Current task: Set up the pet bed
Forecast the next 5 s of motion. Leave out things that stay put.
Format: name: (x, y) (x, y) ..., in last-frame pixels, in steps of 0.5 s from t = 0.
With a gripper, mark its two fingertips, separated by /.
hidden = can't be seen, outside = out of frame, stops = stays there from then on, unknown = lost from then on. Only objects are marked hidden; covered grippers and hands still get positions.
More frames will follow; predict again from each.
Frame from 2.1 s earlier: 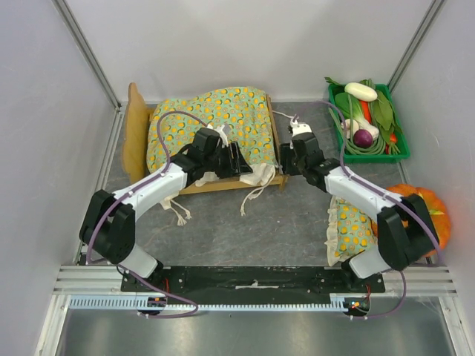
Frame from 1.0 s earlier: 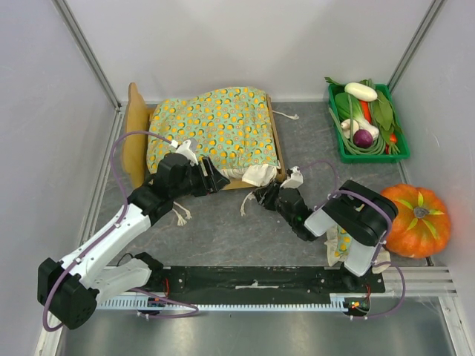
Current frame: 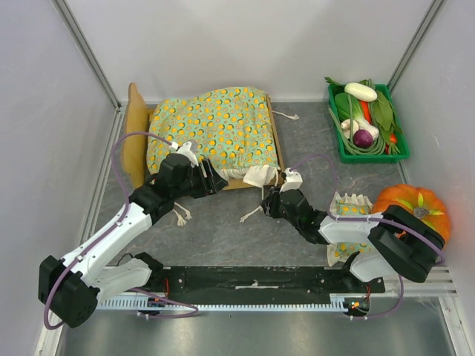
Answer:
robot's left gripper: (213, 186)/(227, 183) (213, 187)/(227, 184) (212, 187)/(226, 184) (213, 187)/(226, 184) (215, 186)/(229, 184) (217, 186)/(230, 183) (217, 186)/(230, 184) (221, 192)/(234, 190) (249, 216)/(261, 213) (268, 222)/(277, 215) (274, 223)/(282, 215)
robot's right gripper: (261, 202)/(268, 201) (264, 208)/(268, 208) (262, 205)/(262, 205) (279, 216)/(279, 216) (290, 241)/(290, 241) (276, 211)/(289, 209) (278, 214)/(278, 214) (282, 229)/(282, 229) (279, 230)/(279, 230) (277, 227)/(277, 227) (276, 225)/(276, 225)

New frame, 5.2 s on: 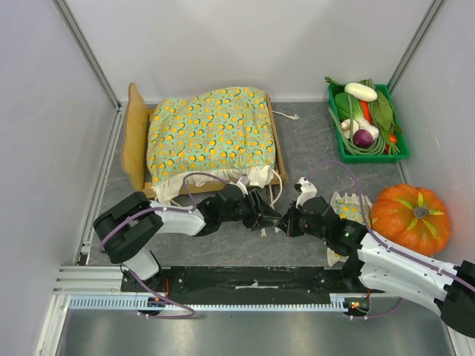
robot's left gripper: (274, 223)/(281, 216) (278, 220)/(279, 219) (278, 219)/(278, 219) (277, 218)/(277, 218) (276, 218)/(276, 218) (270, 188)/(270, 188) (268, 185)/(268, 185) (269, 180)/(269, 180) (272, 179)/(272, 179) (275, 181)/(275, 181) (279, 185)/(279, 185)
robot's right gripper: (275, 224)/(275, 224) (275, 224)/(275, 224) (277, 214)/(289, 213) (281, 191)/(291, 191) (279, 182)/(279, 182) (275, 186)/(275, 186) (273, 187)/(273, 187) (272, 188)/(272, 188) (269, 186)/(269, 186) (269, 185)/(269, 185) (270, 188)/(277, 187)

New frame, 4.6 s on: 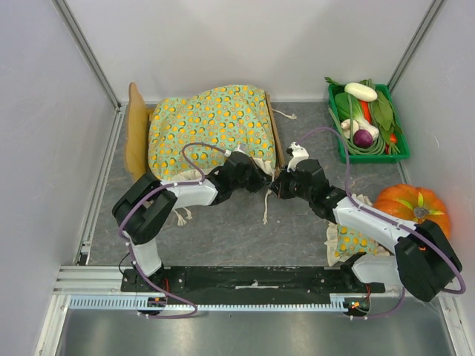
robot's left gripper: (276, 181)/(276, 181) (281, 186)/(281, 186) (283, 187)/(283, 187) (283, 186)/(283, 186) (283, 187)/(283, 187) (283, 187)/(283, 187) (269, 193)/(277, 189) (265, 211)/(276, 210) (270, 213)/(271, 213) (251, 211)/(251, 211) (218, 202)/(218, 202)
robot's right gripper: (269, 186)/(269, 186) (272, 187)/(282, 185) (285, 184)/(290, 183) (282, 191)/(285, 191) (281, 194)/(283, 194) (283, 193)/(283, 193) (293, 195)/(293, 195) (293, 196)/(293, 196) (292, 195)/(292, 195) (295, 183)/(295, 183) (306, 169)/(306, 169)

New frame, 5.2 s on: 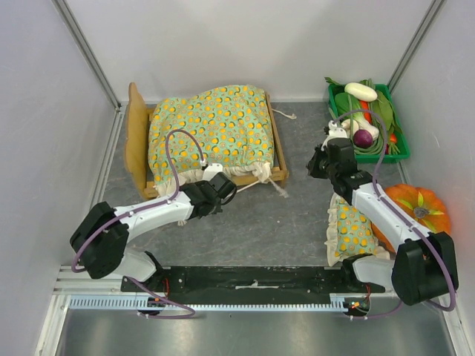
robot's left gripper: (211, 205)/(211, 205) (219, 206)/(219, 206) (223, 203)/(223, 203) (225, 203)/(225, 203) (227, 200)/(227, 200) (243, 195)/(243, 195) (231, 205)/(231, 205) (227, 205)/(227, 205) (223, 199)/(239, 200) (187, 147)/(212, 142) (182, 147)/(203, 140)
robot's right gripper: (308, 165)/(308, 165) (295, 172)/(301, 172) (267, 206)/(280, 202) (260, 188)/(267, 186) (270, 189)/(270, 189) (293, 170)/(293, 170) (293, 165)/(293, 165) (296, 160)/(296, 160) (284, 201)/(293, 199) (262, 137)/(275, 135) (219, 113)/(232, 111)

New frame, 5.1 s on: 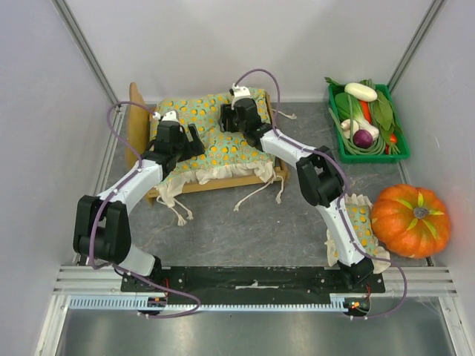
wooden pet bed frame: (206, 142) (206, 142) (206, 142) (206, 142) (206, 142) (206, 142) (206, 142) (208, 143) (220, 156) (231, 168) (231, 168)
large lemon-print mattress with ties: (213, 139) (214, 139) (214, 138) (214, 138) (214, 138) (214, 138) (214, 138) (215, 140) (229, 155) (240, 169) (234, 168)
small ruffled lemon-print pillow: (354, 230) (354, 230) (354, 230) (354, 230) (348, 225) (337, 213) (334, 207) (331, 202) (334, 202) stops
robot's left gripper: (181, 152)/(202, 146) (173, 146)/(195, 139) (165, 132)/(189, 128) (176, 149)/(198, 147) (176, 153)/(198, 151) (165, 153)/(189, 149) (112, 130)/(141, 121) (129, 147)/(140, 145) (144, 153)/(145, 153) (158, 162)/(158, 162) (157, 162)/(158, 162)
robot's right gripper: (220, 121)/(233, 119) (219, 127)/(236, 122) (301, 121)/(326, 123) (333, 200)/(357, 209) (345, 217)/(351, 220) (324, 186)/(336, 189) (300, 147)/(321, 151) (276, 150)/(296, 150) (278, 153)/(299, 152) (245, 155)/(262, 152) (198, 155)/(211, 152)

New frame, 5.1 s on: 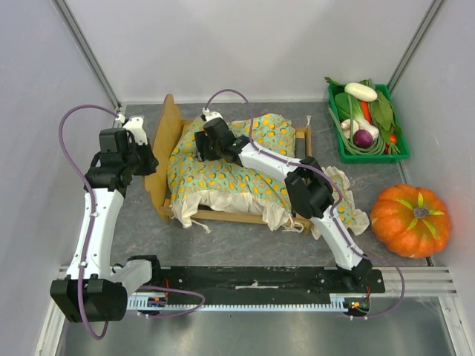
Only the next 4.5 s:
small ruffled lemon-print pillow: (335, 202) (335, 202) (335, 202) (335, 202) (337, 198) (329, 169) (243, 150) (183, 147) (188, 154) (199, 154)
robot's left gripper: (157, 162)/(158, 162) (156, 163)/(163, 162) (159, 144)/(168, 143) (212, 163)/(220, 164) (212, 164)/(221, 166) (196, 157)/(207, 158) (155, 149)/(179, 147) (136, 154)/(166, 149) stops
robot's right gripper: (198, 156)/(211, 153) (216, 138)/(235, 130) (269, 181)/(279, 179) (276, 156)/(299, 153) (328, 201)/(349, 205) (348, 165)/(348, 165) (254, 148)/(254, 148) (188, 152)/(188, 152) (189, 160)/(189, 160) (200, 162)/(200, 162)

